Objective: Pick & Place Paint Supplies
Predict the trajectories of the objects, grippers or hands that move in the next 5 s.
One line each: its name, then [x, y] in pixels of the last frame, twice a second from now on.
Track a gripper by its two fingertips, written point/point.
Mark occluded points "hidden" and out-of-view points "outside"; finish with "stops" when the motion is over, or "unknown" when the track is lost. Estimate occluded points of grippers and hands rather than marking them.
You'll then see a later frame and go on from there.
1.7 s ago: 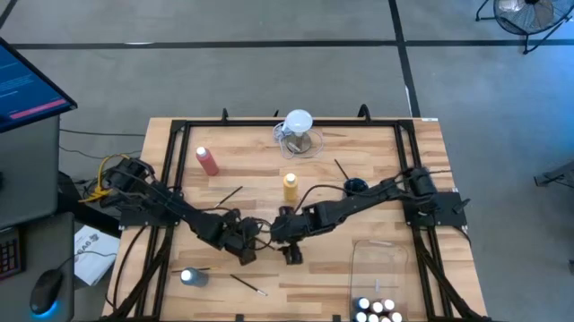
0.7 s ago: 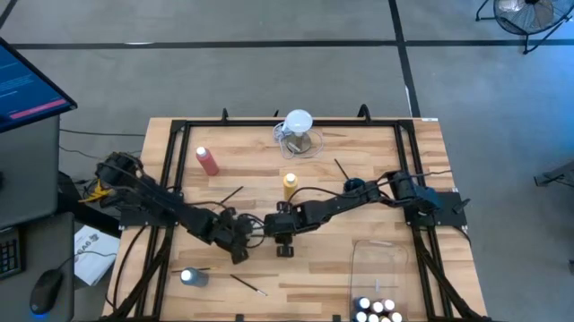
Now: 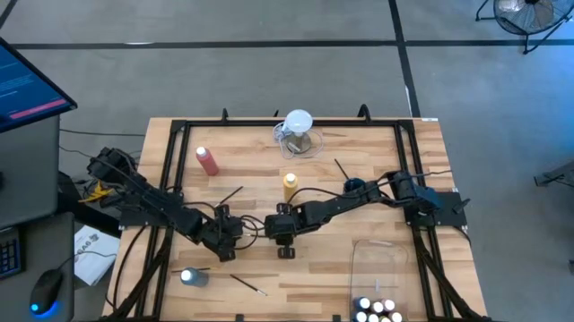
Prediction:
small black paintbrush: [260, 235] [260, 235] [260, 235] [260, 236] [260, 236] [260, 236] [260, 237] [259, 238] [265, 239] [278, 229] [267, 223]
robot's left gripper: [240, 229]/[241, 236] [241, 228]/[241, 236] [243, 227]/[243, 234] [242, 235]/[242, 236] [241, 238]/[241, 238] [243, 237]/[243, 237] [244, 237]/[244, 237] [252, 230]/[252, 236] [244, 219]/[243, 226] [233, 203]/[232, 210] [238, 208]/[236, 216]
robot's right gripper: [277, 239]/[277, 233] [277, 239]/[277, 233] [277, 238]/[277, 232] [276, 239]/[276, 231] [275, 241]/[275, 231] [275, 240]/[274, 232] [275, 236]/[275, 235] [274, 239]/[274, 238] [267, 241]/[267, 240] [292, 225]/[292, 225] [263, 228]/[263, 227]

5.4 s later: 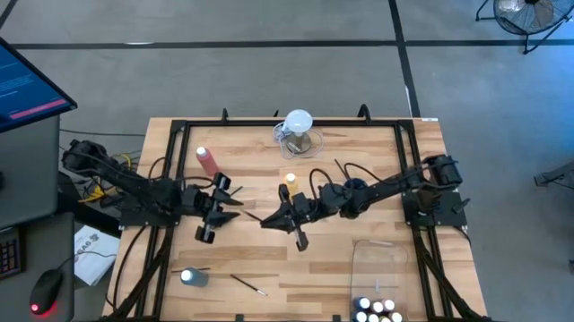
small black paintbrush: [259, 220] [259, 220] [259, 218] [260, 215] [260, 214] [263, 220] [267, 230] [270, 235] [271, 231] stops
robot's left gripper: [242, 206]/[240, 214] [249, 211]/[247, 218] [263, 209]/[260, 221] [262, 213]/[261, 217] [262, 214]/[262, 214] [260, 213]/[260, 213] [269, 226]/[269, 226] [273, 238]/[273, 238] [275, 234]/[275, 234] stops
robot's right gripper: [260, 224]/[260, 224] [260, 222]/[260, 222] [259, 220]/[259, 220] [258, 214]/[258, 214] [259, 219]/[259, 214] [274, 218]/[274, 213] [275, 229]/[274, 223] [275, 229]/[274, 224] [275, 230]/[271, 214] [265, 229]/[261, 212] [264, 230]/[261, 216]

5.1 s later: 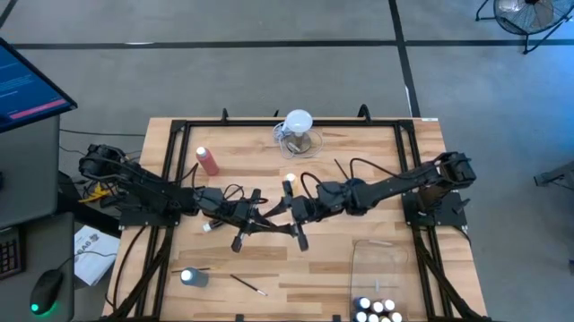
small black paintbrush: [272, 227] [272, 226] [284, 216] [326, 192] [350, 184] [352, 186] [352, 188] hidden hidden hidden hidden
robot's left gripper: [276, 230]/[276, 230] [277, 229]/[277, 229] [274, 198]/[274, 211] [272, 196]/[272, 211] [272, 195]/[272, 209] [272, 196]/[272, 210] [272, 196]/[272, 210] [272, 196]/[272, 210] [272, 196]/[272, 210] [270, 205]/[270, 220] [266, 229]/[262, 243]
robot's right gripper: [264, 229]/[261, 218] [263, 225]/[263, 223] [279, 216]/[279, 215] [323, 186]/[324, 186] [350, 177]/[351, 176] [350, 183]/[350, 183] [353, 181]/[353, 180] [351, 180]/[355, 177] [346, 184]/[353, 177] [342, 201]/[345, 190] [329, 211]/[329, 202]

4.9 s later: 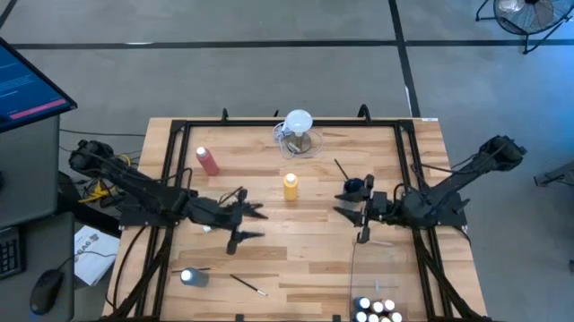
black paintbrush with silver ferrule: [248, 284] [248, 284] [248, 284] [248, 284] [248, 284] [250, 284] [252, 283] [255, 280] [261, 272] [267, 265] [271, 260]
robot's left gripper: [268, 220]/[266, 233] [251, 257]/[244, 269] [251, 266]/[245, 279] [244, 273]/[239, 285] [242, 270]/[238, 283] [245, 265]/[241, 277] [248, 260]/[245, 272] [247, 263]/[246, 266] [252, 260]/[252, 260] [254, 261]/[254, 261] [256, 263]/[256, 263]
robot's right gripper: [334, 207]/[335, 197] [304, 234]/[303, 225] [294, 249]/[293, 240] [298, 249]/[297, 240] [298, 249]/[298, 240] [299, 253]/[299, 244] [299, 253]/[299, 245] [299, 252]/[299, 244] [296, 254]/[296, 246] [292, 261]/[292, 253] [291, 260]/[291, 253]

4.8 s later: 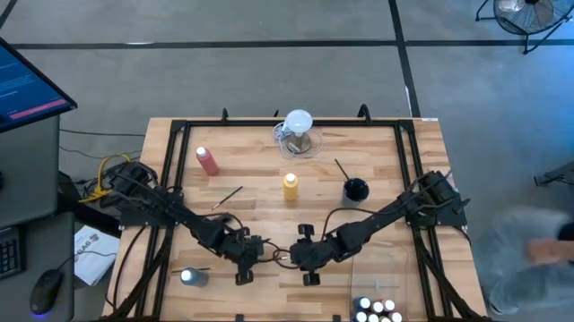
black paintbrush with silver ferrule: [270, 260] [271, 259] [273, 258] [274, 258] [274, 258] [274, 257] [283, 244] [287, 231] [286, 227] stops
robot's left gripper: [255, 263]/[255, 263] [257, 263]/[257, 263] [259, 262]/[259, 262] [260, 263]/[260, 263] [263, 259]/[263, 259] [266, 242]/[266, 247] [263, 242]/[262, 248] [269, 227]/[268, 236] [272, 215]/[272, 225] [274, 213]/[274, 220] [273, 219]/[273, 219]
robot's right gripper: [292, 261]/[291, 254] [291, 260]/[290, 253] [293, 259]/[293, 252] [295, 255]/[295, 254] [295, 255]/[295, 255] [293, 256]/[293, 256] [298, 249]/[298, 249] [308, 237]/[308, 237] [304, 237]/[304, 237] [303, 232]/[303, 232] [303, 233]/[303, 233]

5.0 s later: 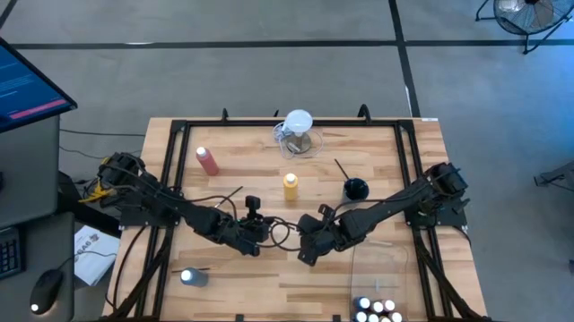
black paintbrush with silver ferrule: [284, 224] [284, 224] [283, 224] [279, 229] [274, 235] [274, 242] [274, 250] [273, 255] [273, 255] [273, 254] [278, 245]
robot's left gripper: [273, 219]/[273, 219] [272, 219]/[272, 223] [273, 211]/[273, 220] [270, 217]/[270, 217] [274, 231]/[274, 231] [278, 251]/[278, 251] [275, 261]/[275, 261] [277, 256]/[277, 256] [277, 256]/[277, 256] [277, 255]/[277, 255] [276, 246]/[275, 255]
robot's right gripper: [303, 233]/[303, 233] [303, 232]/[303, 232] [302, 232]/[302, 232] [299, 232]/[299, 232] [303, 233]/[304, 226] [291, 261]/[293, 240] [279, 280]/[279, 261] [277, 277]/[277, 261] [266, 262]/[266, 245] [266, 257]/[266, 251] [274, 245]/[274, 245]

